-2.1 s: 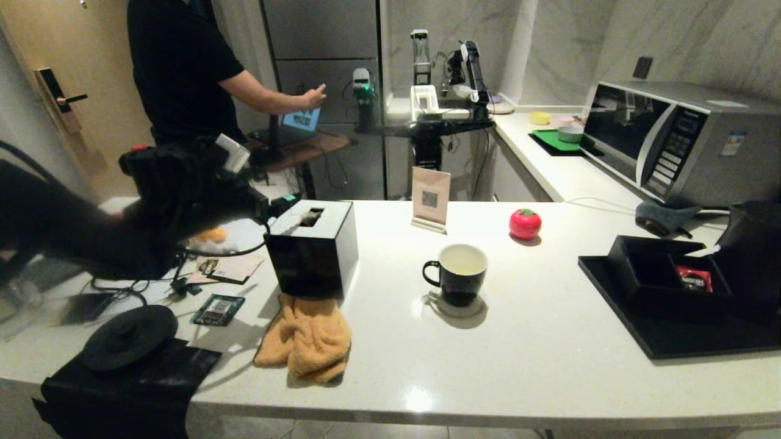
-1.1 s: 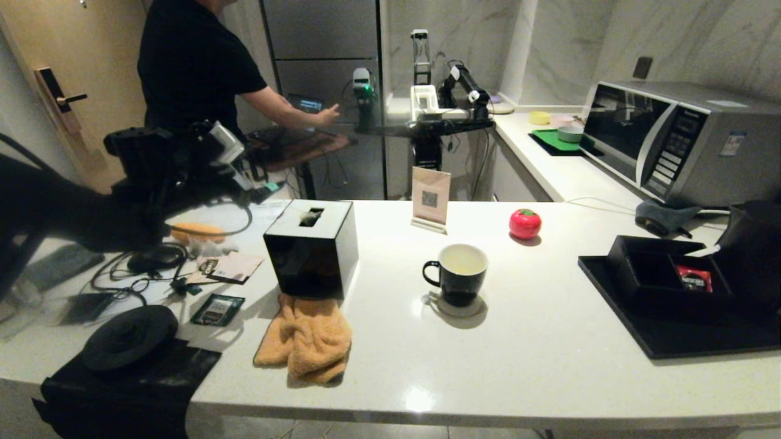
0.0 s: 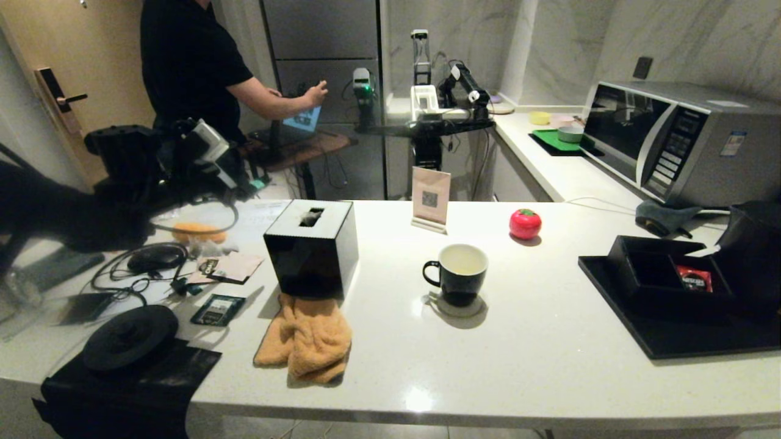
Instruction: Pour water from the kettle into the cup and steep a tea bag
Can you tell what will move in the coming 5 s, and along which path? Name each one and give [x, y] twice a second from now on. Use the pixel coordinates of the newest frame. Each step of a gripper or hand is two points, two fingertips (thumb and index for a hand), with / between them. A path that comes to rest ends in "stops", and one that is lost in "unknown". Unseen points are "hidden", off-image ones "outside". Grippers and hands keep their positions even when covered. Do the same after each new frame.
human hand on the right: [325, 82]/[327, 90] [319, 72]/[323, 83] [325, 80]/[329, 89] [331, 85]/[335, 94] [335, 87]/[338, 96] [334, 86]/[336, 95] [326, 84]/[329, 93] [320, 86]/[323, 97] [321, 94]/[324, 104] stops
robot's left gripper: [234, 146]/[271, 178] [222, 144]/[260, 177] [225, 144]/[262, 177] [223, 144]/[260, 178] [211, 144]/[249, 178] [206, 142]/[245, 175] [237, 133]/[275, 167] [271, 150]/[302, 186] [274, 169]/[302, 208] [277, 165]/[303, 204] [286, 163]/[311, 202]

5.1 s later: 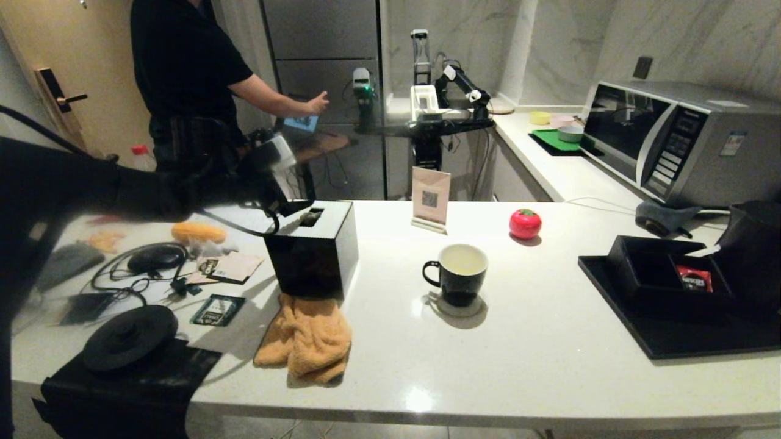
human hand on the right: [325, 91]/[328, 102] [320, 80]/[323, 89] [316, 77]/[318, 88] [316, 90]/[317, 101] [318, 107]/[316, 116] [321, 116]/[317, 123] [322, 117]/[320, 124] [323, 118]/[321, 124] [323, 118]/[321, 124] [320, 111]/[316, 119] [313, 102]/[311, 112]
robot's left gripper: [287, 163]/[312, 202] [300, 167]/[318, 195] [310, 180]/[310, 181] [309, 187]/[310, 188] [313, 199]/[313, 200] [315, 202]/[315, 203] [308, 212]/[309, 213] [308, 205]/[308, 206] stops

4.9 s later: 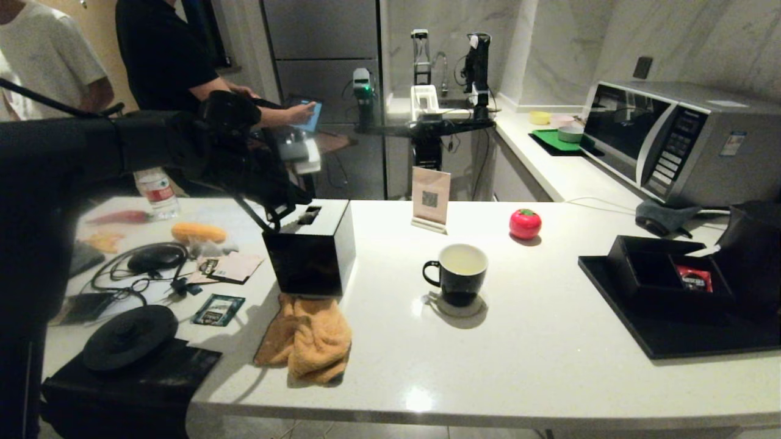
human hand on the right: [314, 104]/[311, 113] [311, 92]/[313, 102] [312, 90]/[315, 101] [317, 97]/[320, 106] [320, 98]/[322, 106] [319, 86]/[322, 95] [318, 79]/[325, 86] [323, 80]/[331, 90] [330, 86]/[338, 96] stops
human hand on the left: [250, 90]/[257, 98] outside outside outside outside outside [276, 93]/[283, 99] stops
robot's left gripper: [308, 202]/[308, 203] [311, 213]/[312, 214] [312, 218]/[312, 219] [311, 202]/[311, 203] [303, 176]/[304, 177] [285, 134]/[286, 135] [230, 108]/[231, 109] [105, 268]/[107, 269] outside outside outside

